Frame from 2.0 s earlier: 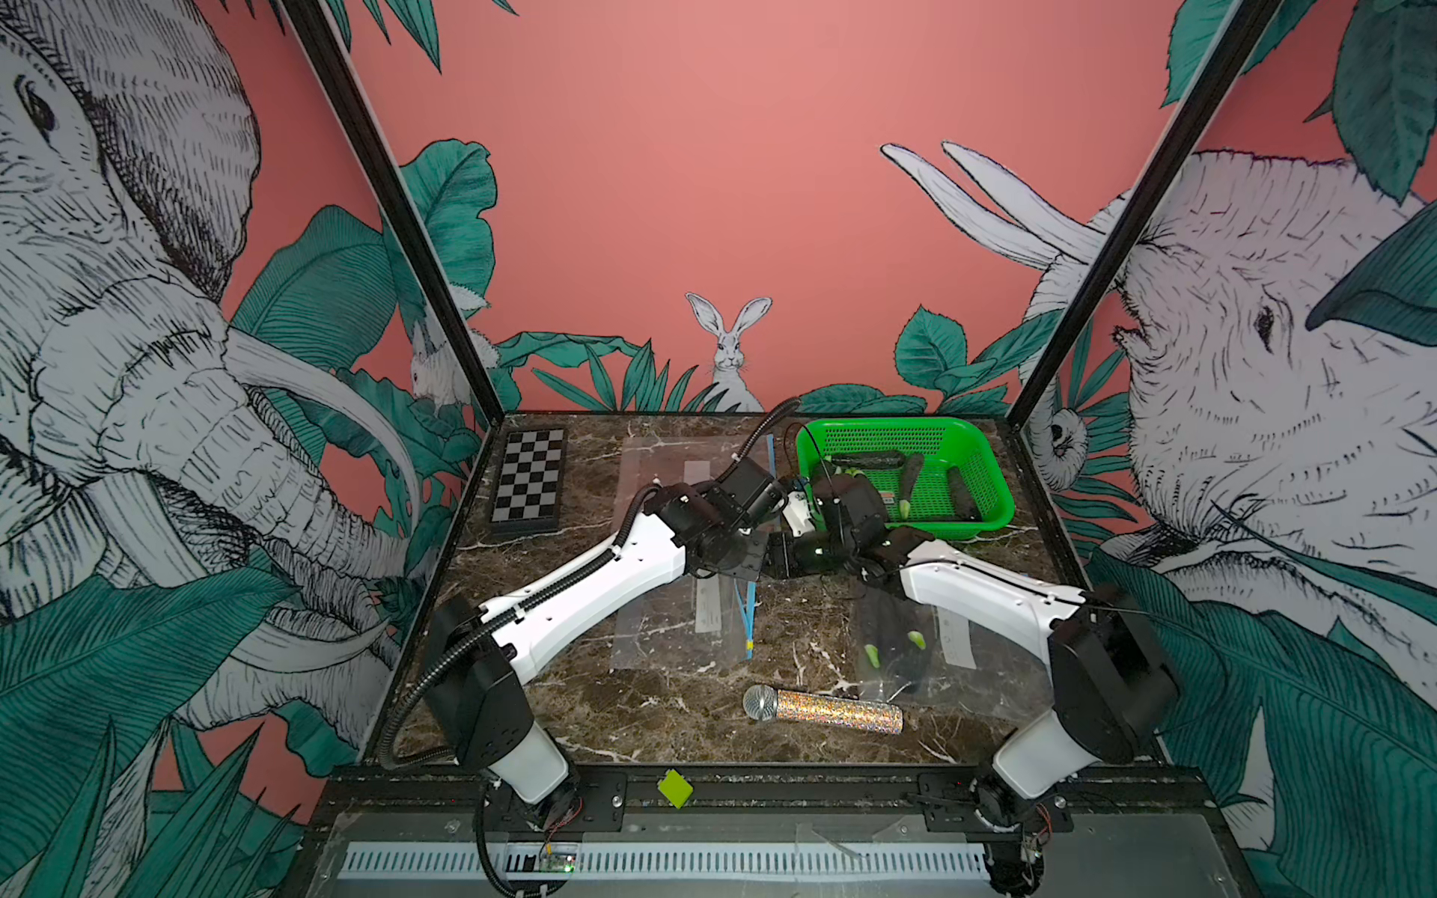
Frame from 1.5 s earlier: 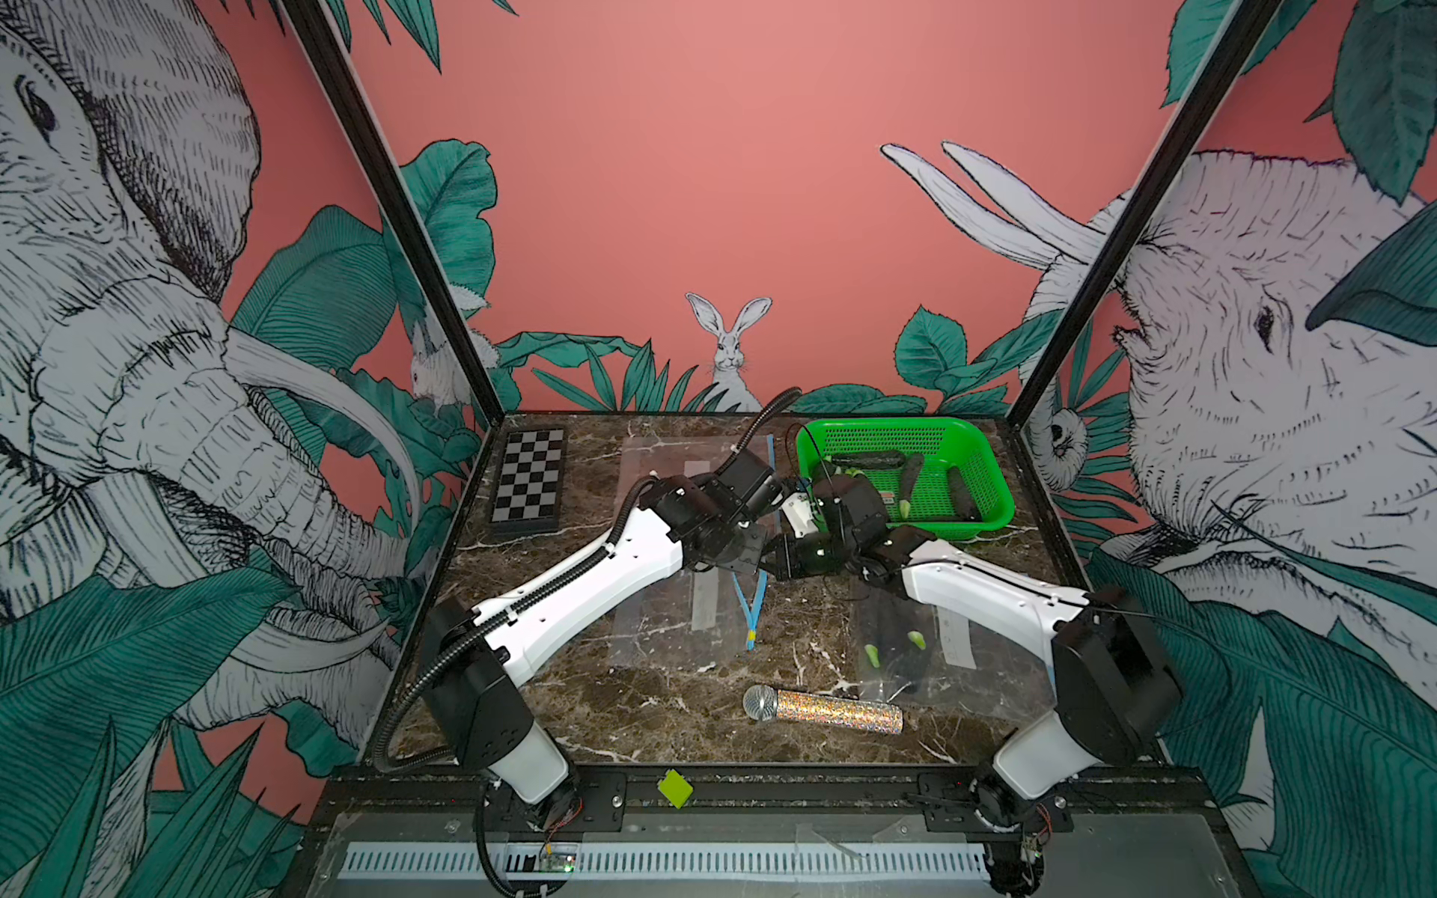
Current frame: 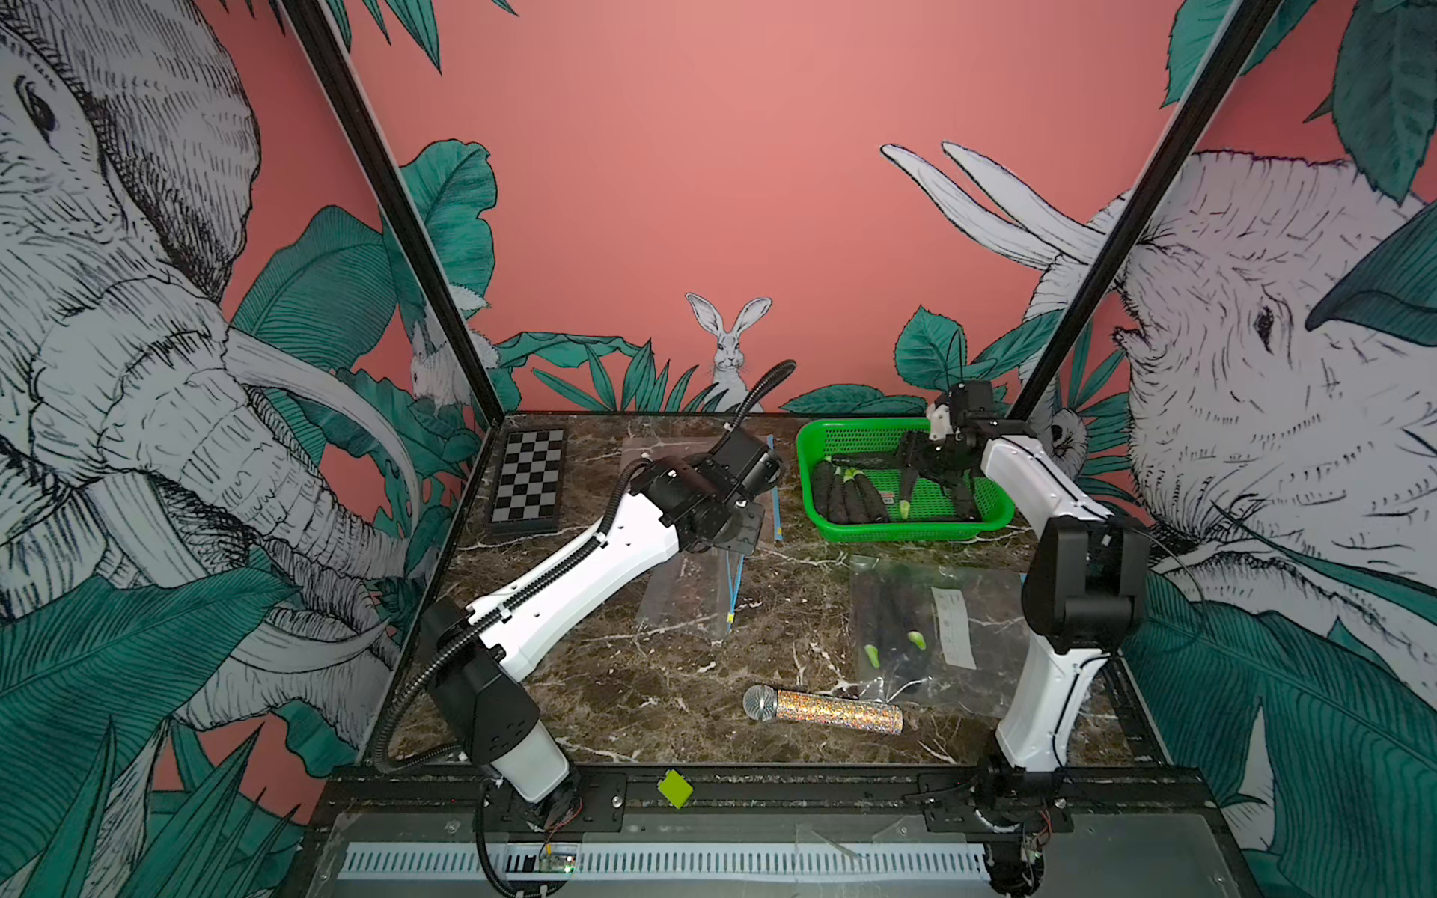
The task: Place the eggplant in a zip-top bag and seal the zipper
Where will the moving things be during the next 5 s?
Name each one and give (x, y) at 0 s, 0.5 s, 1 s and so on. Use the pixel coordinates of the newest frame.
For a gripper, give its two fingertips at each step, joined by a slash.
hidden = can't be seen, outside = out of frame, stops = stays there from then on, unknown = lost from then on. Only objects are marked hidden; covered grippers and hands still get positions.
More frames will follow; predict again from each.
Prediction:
clear zip-top bag with blue zipper: (694, 575) (694, 572) (694, 572) (696, 571) (708, 562) (731, 545) stops
dark eggplant with green stem: (907, 483) (907, 483) (907, 483) (919, 468) (915, 447) (868, 443) (818, 436) (794, 436) (781, 443) (762, 477) (751, 508)
robot's left gripper: (732, 525)/(732, 525) (734, 525)/(734, 525) (734, 525)/(734, 525) (733, 524)/(733, 524) (741, 517)/(741, 517) (757, 502)/(757, 502) (763, 498)/(763, 498) (764, 495)/(764, 495) (763, 492)/(763, 492) stops
robot's right gripper: (890, 458)/(919, 470) (897, 452)/(924, 462) (898, 470)/(920, 479) (907, 469)/(915, 472) (923, 436)/(932, 439) (864, 426)/(870, 428) (808, 416)/(813, 418) (781, 418)/(786, 420) (772, 426)/(777, 427) (778, 465)/(785, 465) (767, 487)/(781, 483)

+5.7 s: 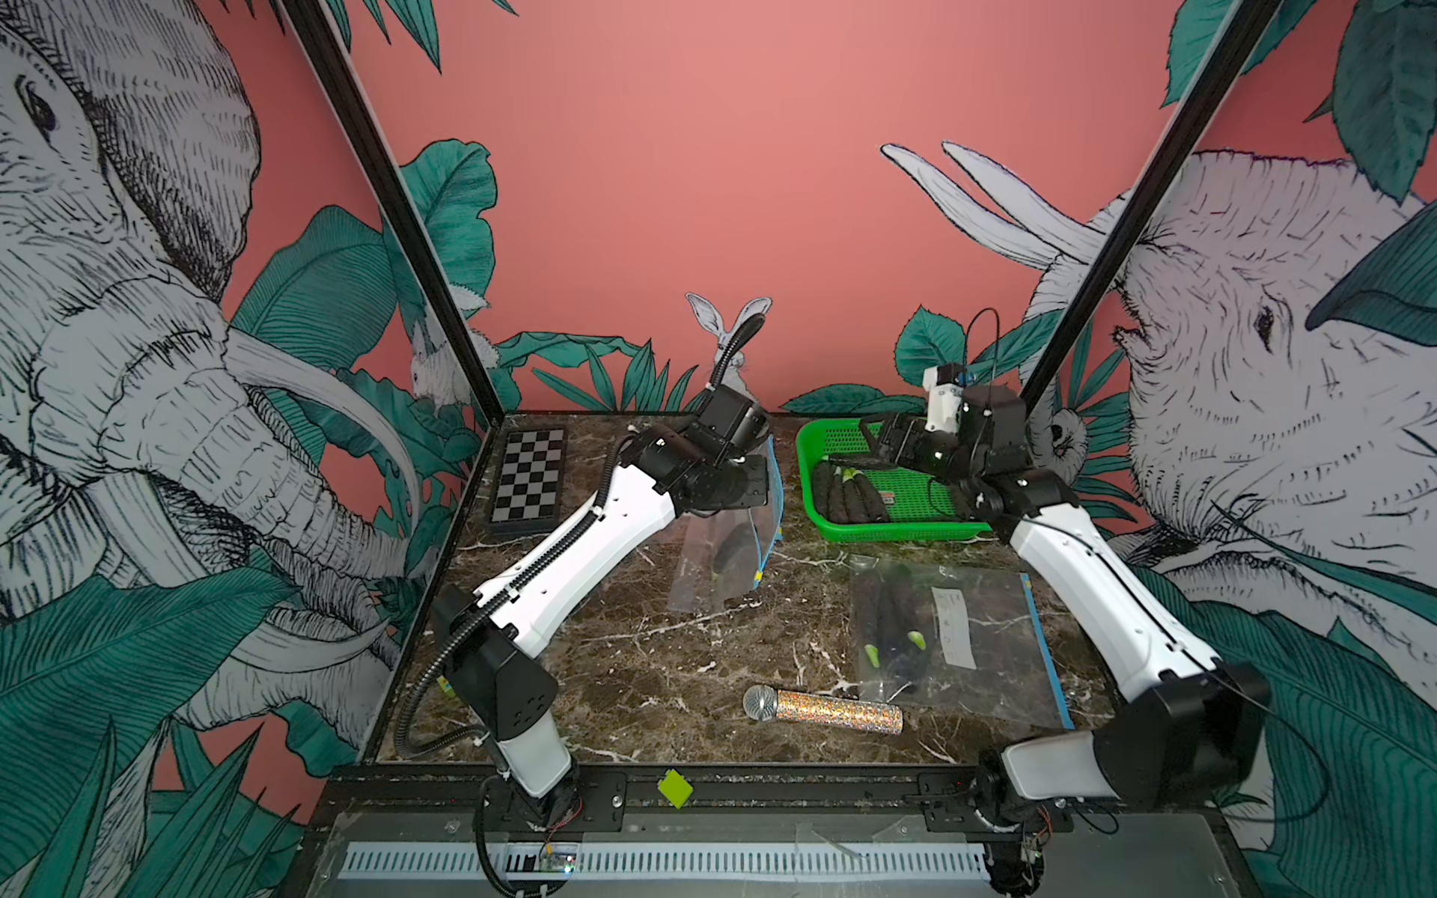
dark eggplant with green stem: (869, 496) (869, 496) (869, 496) (869, 496) (869, 494) (866, 466) (845, 443) (778, 453) (766, 468) (746, 518) (732, 548)
robot's right gripper: (859, 424)/(891, 435) (848, 467)/(880, 476) (850, 482)/(870, 485) (851, 485)/(869, 487) (857, 486)/(867, 487) (885, 434)/(895, 436) (834, 419)/(841, 420) (755, 432)/(763, 431) (753, 449)/(762, 447) (762, 454)/(784, 448) (845, 408)/(876, 416)

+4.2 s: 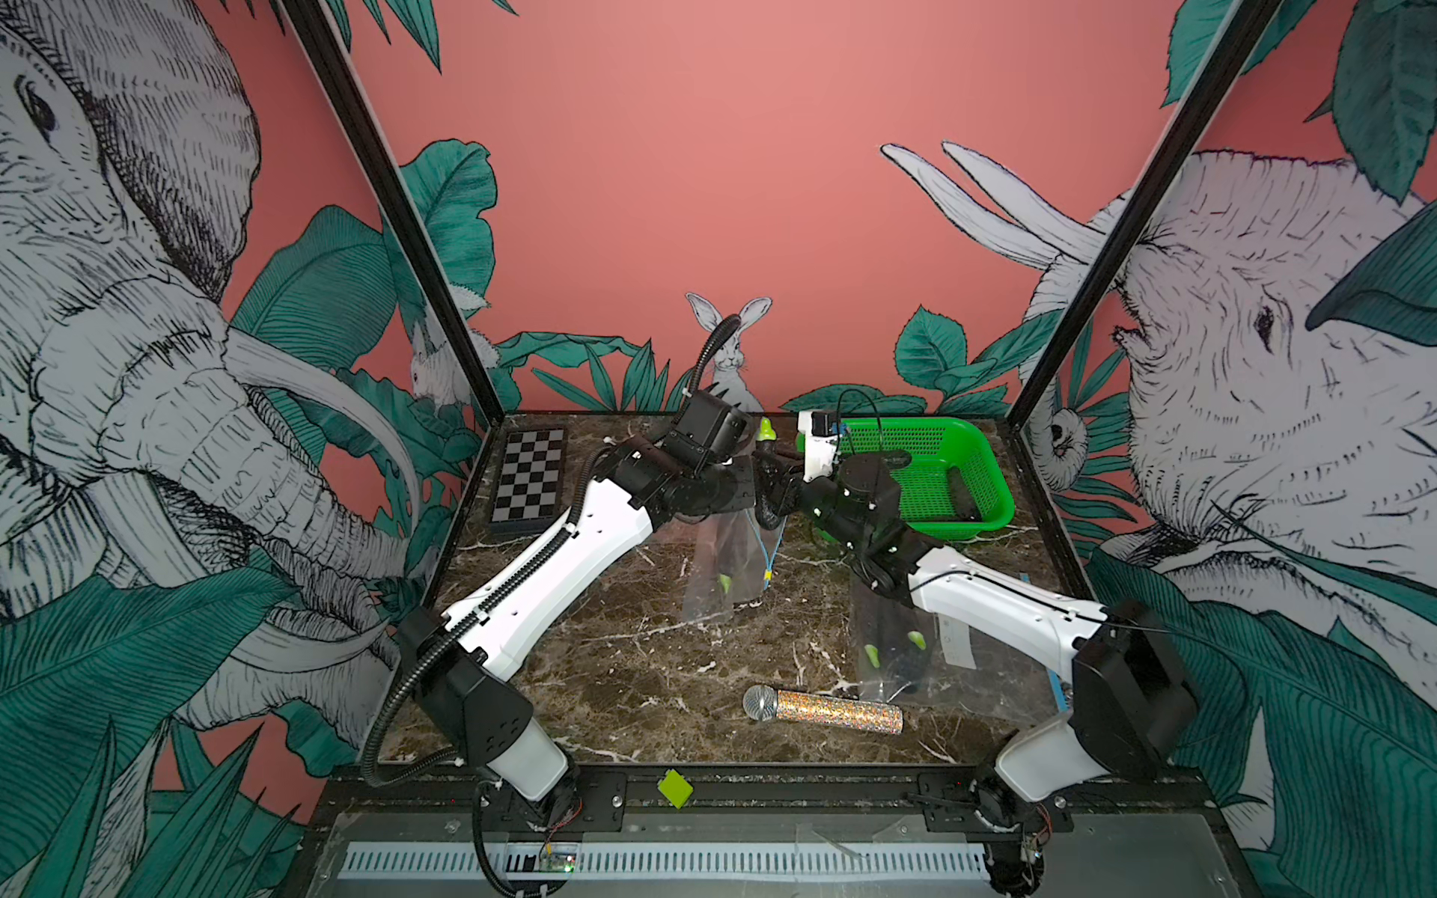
dark eggplant with green stem: (768, 474) (732, 548) stops
dark eggplant with green stem: hidden (849, 496) (849, 496) (849, 496) (849, 496) (849, 496) (853, 496) (874, 460) (874, 441) (777, 438) (753, 467)
robot's right gripper: (753, 456)/(763, 453) (782, 445)/(808, 440) (843, 418)/(875, 428) (830, 458)/(862, 465) (838, 475)/(861, 479) (838, 490)/(859, 494) (844, 490)/(853, 491) (858, 436)/(867, 438) (858, 416)/(865, 418) (763, 407)/(769, 406) (744, 430)/(751, 429)

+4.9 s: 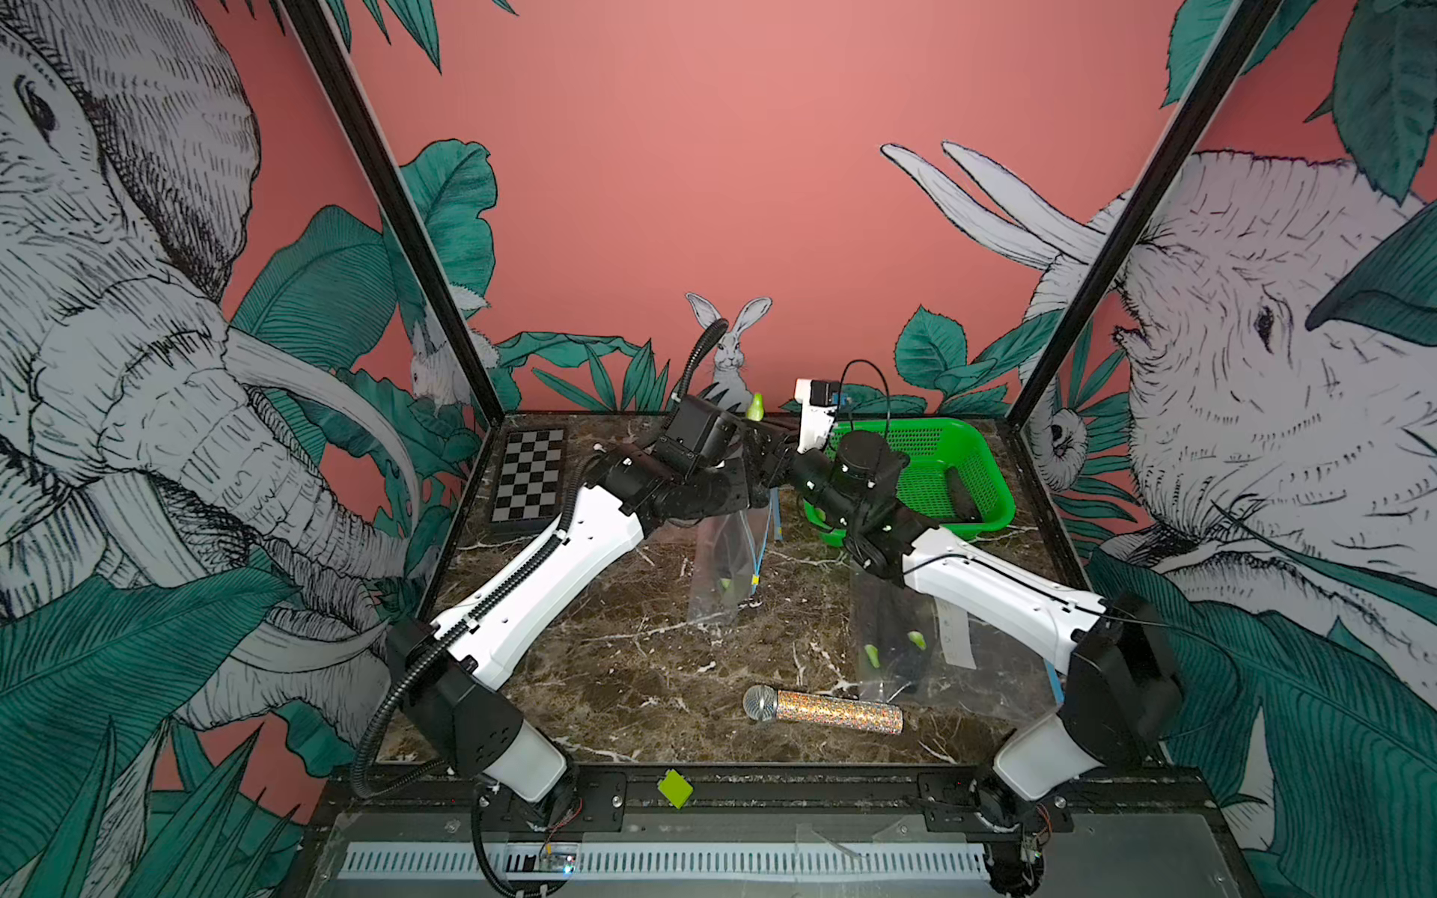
dark eggplant with green stem: (757, 451) (738, 532) (732, 548) stops
robot's right gripper: (742, 424)/(749, 423) (749, 458)/(763, 455) (793, 425)/(827, 422) (835, 414)/(871, 422) (830, 481)/(858, 483) (830, 500)/(853, 502) (829, 500)/(849, 502) (837, 497)/(851, 498) (851, 470)/(865, 472) (847, 469)/(870, 473) (835, 505)/(860, 507)

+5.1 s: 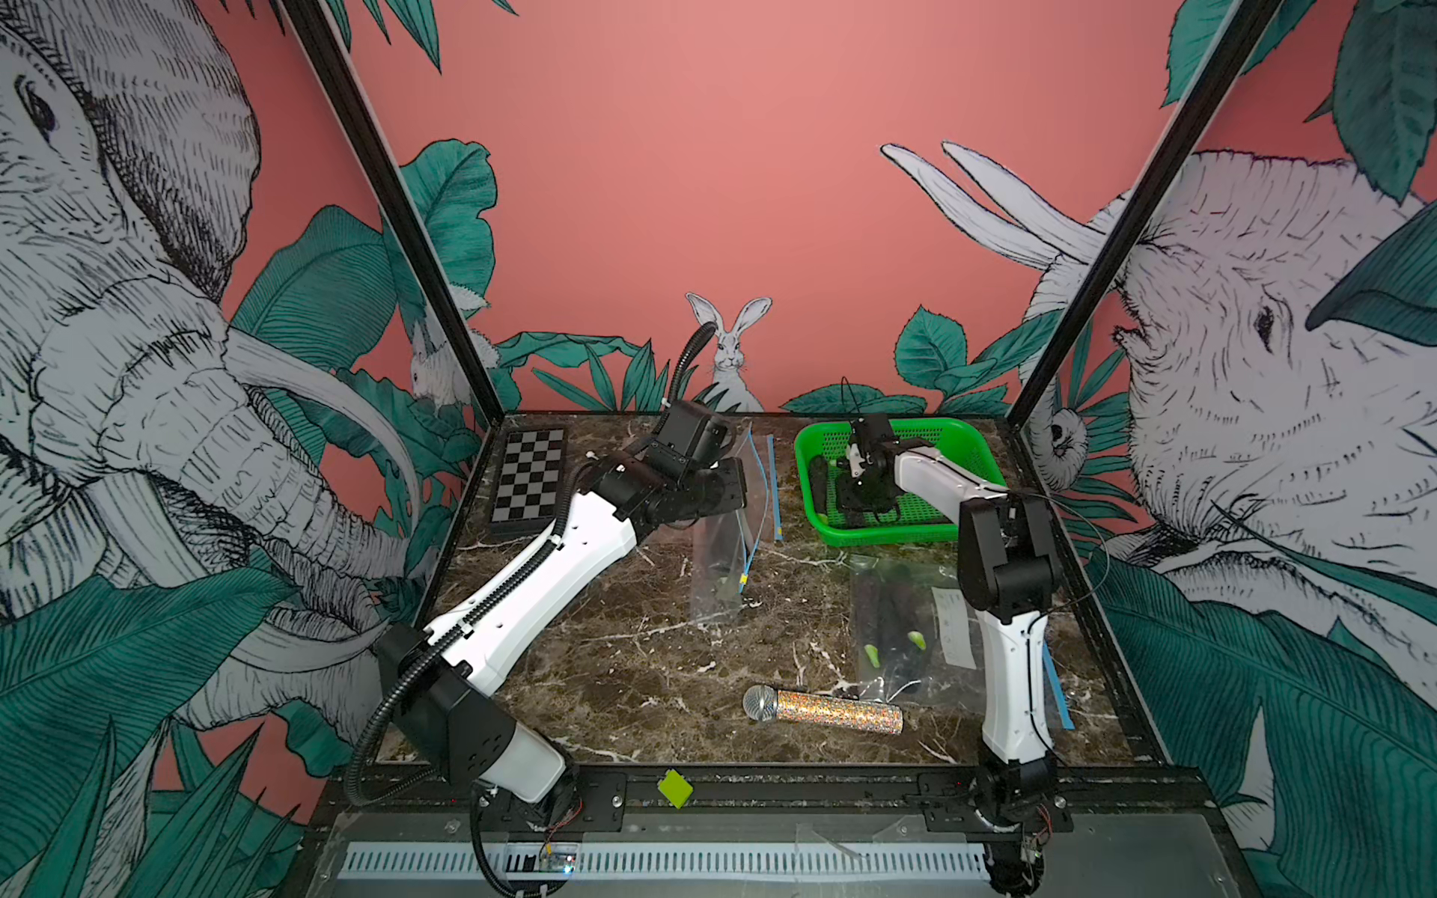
clear zip-top bag with blue zipper: (721, 534) (721, 534) (721, 534) (723, 534) (725, 534) (723, 534) (721, 534) (716, 519) (707, 467) stops
dark eggplant with green stem: (723, 559) (723, 559) (723, 559) (725, 559) (727, 559) (718, 559) (707, 559) (707, 552) (698, 514) (700, 529) (701, 530)
dark eggplant with green stem: (721, 550) (721, 550) (721, 550) (723, 550) (725, 550) (718, 550) (710, 550) (707, 543) (698, 503) (698, 516) (698, 517)
dark eggplant with green stem: (725, 548) (725, 548) (725, 548) (727, 548) (730, 548) (723, 547) (716, 546) (712, 539) (703, 496) (703, 507) (703, 508)
dark eggplant with green stem: (849, 498) (858, 492) (873, 465) (835, 418) (746, 440) (747, 463) (748, 487) (716, 530) (703, 487) (707, 498) (707, 500)
robot's left gripper: (734, 487)/(734, 487) (734, 487)/(734, 487) (734, 488)/(734, 488) (735, 485)/(735, 485) (735, 481)/(735, 481) (735, 480)/(735, 480) (736, 473)/(736, 473) (723, 461)/(723, 461) (696, 408)/(696, 408) stops
robot's right gripper: (838, 505)/(861, 506) (845, 501)/(856, 501) (859, 456)/(869, 458) (820, 413)/(828, 413) (731, 435)/(740, 431) (736, 445)/(747, 442) (731, 464)/(749, 459) (779, 442)/(817, 431) (810, 489)/(837, 469) (786, 514)/(802, 493) (772, 488)/(786, 473)

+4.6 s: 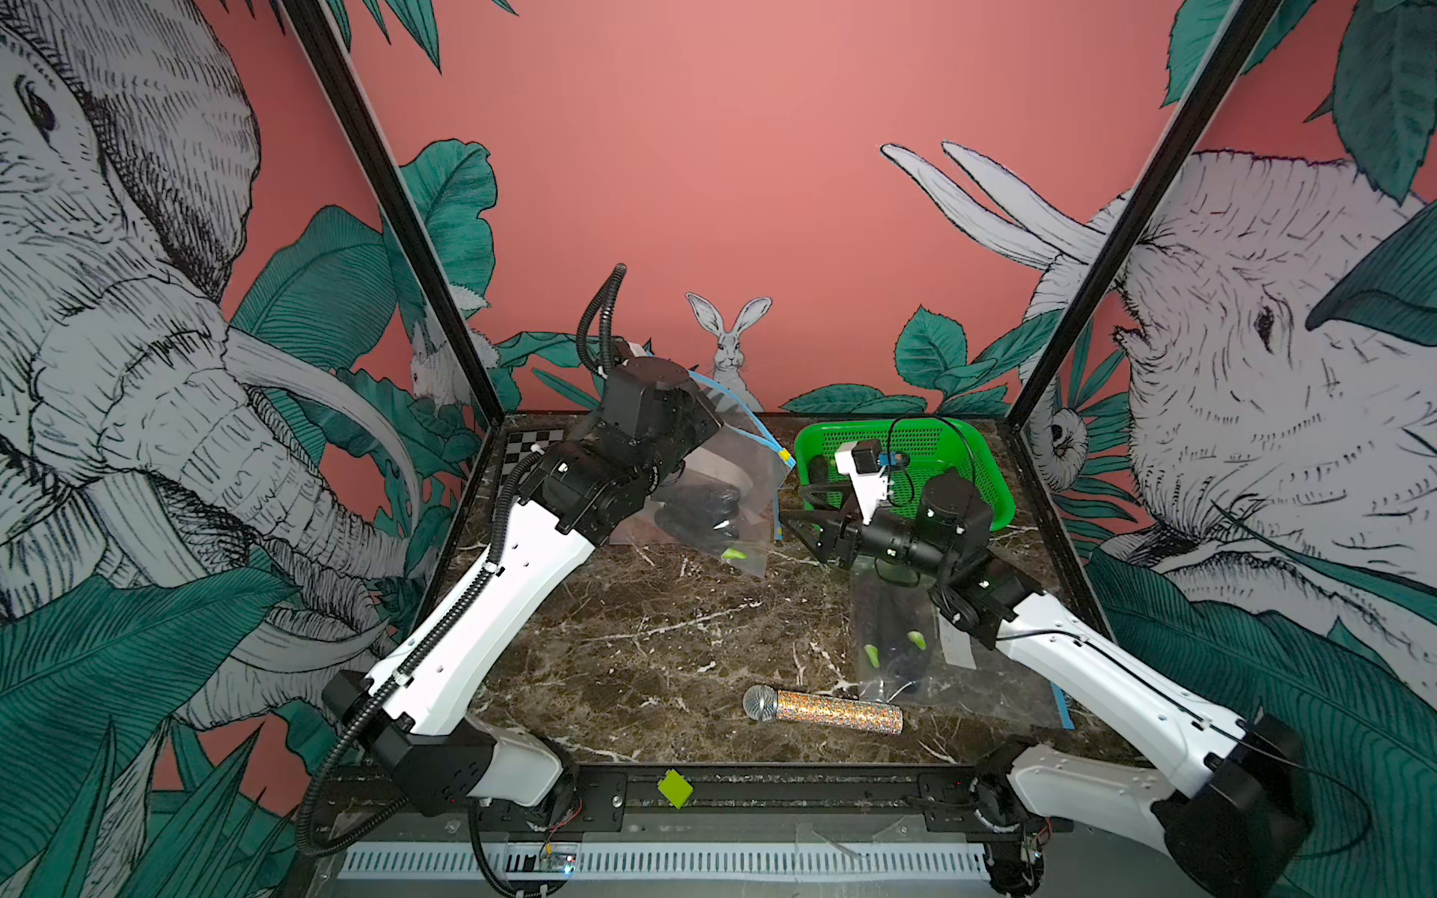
clear zip-top bag with blue zipper: (714, 474) (714, 472) (714, 469) (720, 470) (749, 497) (805, 533) (780, 532) (780, 544) (776, 541) stops
dark eggplant with green stem: (701, 532) (702, 530) (703, 528) (710, 526) (749, 553) (821, 589) (806, 586) (823, 602) (819, 597) stops
dark eggplant with green stem: (698, 519) (698, 516) (698, 514) (705, 515) (743, 541) (813, 576) (785, 581) (796, 597) (792, 592) stops
dark eggplant with green stem: (703, 510) (703, 508) (703, 505) (710, 507) (746, 534) (811, 569) (778, 572) (789, 588) (787, 583) stops
dark eggplant with green stem: (707, 501) (707, 500) (707, 499) (713, 500) (747, 525) (811, 560) (783, 564) stops
robot's left gripper: (701, 401)/(701, 400) (704, 398)/(704, 398) (706, 397)/(706, 397) (707, 399)/(707, 399) (697, 405)/(724, 386) (731, 385)/(767, 401) (779, 420)/(795, 461) (800, 455)/(807, 483) (802, 457)/(807, 482) (804, 461)/(807, 478) (805, 469)/(806, 471)
robot's right gripper: (782, 515)/(797, 495) (770, 485)/(784, 470) (771, 474)/(776, 469) (774, 468)/(774, 468) (790, 444)/(790, 444) (798, 467)/(798, 467) (806, 478)/(806, 478) stops

